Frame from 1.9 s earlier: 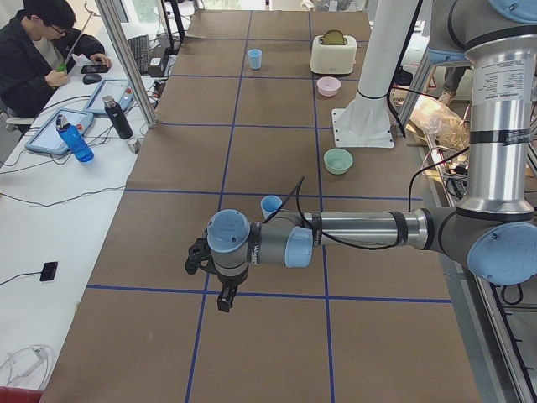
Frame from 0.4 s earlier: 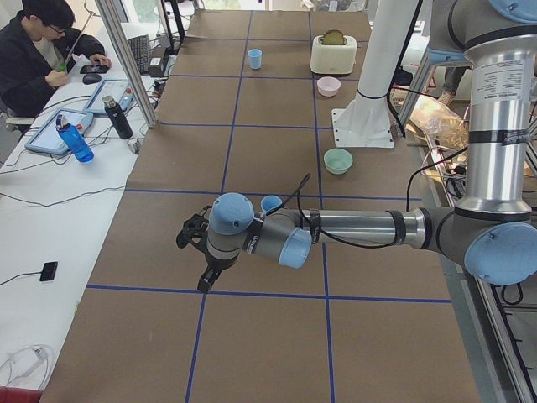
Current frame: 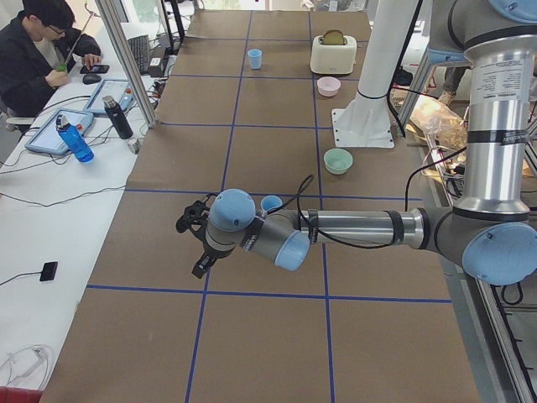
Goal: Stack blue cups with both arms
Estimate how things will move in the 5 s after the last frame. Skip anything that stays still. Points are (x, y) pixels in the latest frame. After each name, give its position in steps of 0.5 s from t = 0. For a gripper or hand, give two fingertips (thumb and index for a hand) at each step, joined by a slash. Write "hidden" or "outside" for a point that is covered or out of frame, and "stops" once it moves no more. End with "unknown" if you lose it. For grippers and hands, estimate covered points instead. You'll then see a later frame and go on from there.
light blue cup: (271, 208) hidden hidden (271, 208) (271, 209) (271, 205) (267, 174) (263, 144) (260, 119) (262, 119) (265, 118)
hand on the right: (86, 64)/(91, 68) (89, 63)/(98, 67) (91, 62)/(105, 66) stops
robot's left gripper: (202, 270)/(222, 245) (212, 246)/(226, 221) (234, 231)/(242, 208) (255, 227)/(264, 207) (264, 227)/(271, 213) (268, 211)/(268, 211) (258, 183)/(258, 182) (246, 137)/(246, 137) (260, 122)/(260, 122) (265, 121)/(265, 121) (264, 122)/(264, 120)

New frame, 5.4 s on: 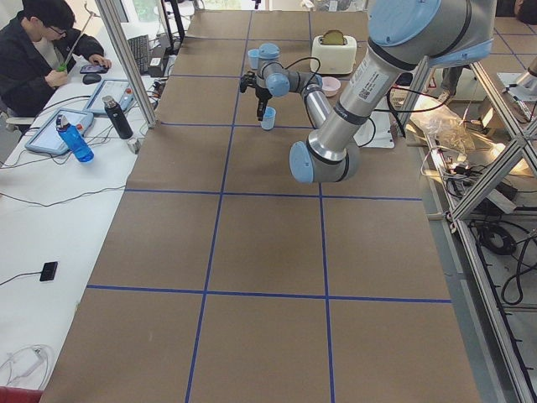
light blue cup: (254, 59) (254, 59) (254, 59) (254, 59) (254, 59) (254, 59) (254, 59) (252, 58) (246, 60) (239, 66) (251, 81)
robot's left gripper: (257, 119)/(260, 110) (229, 129)/(239, 116) (195, 202)/(212, 183) (211, 283)/(224, 254) (220, 297)/(231, 266) (222, 301)/(234, 270) (222, 301)/(234, 270) (223, 301)/(235, 271) (227, 300)/(237, 269) (237, 305)/(246, 274) (244, 311)/(252, 279)
robot's right gripper: (257, 11)/(254, 2) (256, 12)/(254, 4) (258, 24)/(257, 17) (263, 38)/(261, 30) (259, 49)/(256, 42) (257, 54)/(254, 48) (259, 57)/(257, 53) (255, 55)/(255, 54) (245, 56)/(245, 56) (246, 69)/(246, 69) (262, 90)/(262, 90)

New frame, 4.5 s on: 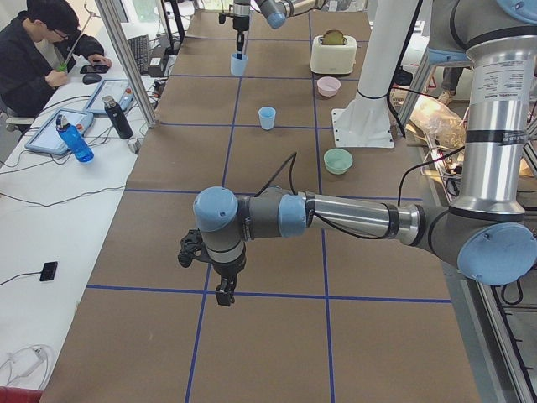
light blue cup: (238, 65) (249, 80) (261, 95) (269, 106) (269, 110) (268, 113) stops
robot's left gripper: (235, 304)/(245, 273) (243, 310)/(252, 279) (245, 312)/(253, 280) (245, 312)/(253, 280) (246, 312)/(253, 281) (246, 313)/(254, 281) (250, 307)/(254, 275) stops
robot's right gripper: (245, 68)/(245, 68) (261, 88)/(261, 88) (272, 100)/(272, 99) (274, 104)/(274, 104) (274, 106)/(274, 105) (265, 104)/(267, 93) (240, 71)/(241, 61) (236, 36)/(234, 27) (253, 15)/(251, 6) (262, 10)/(262, 2) (262, 10)/(262, 2)

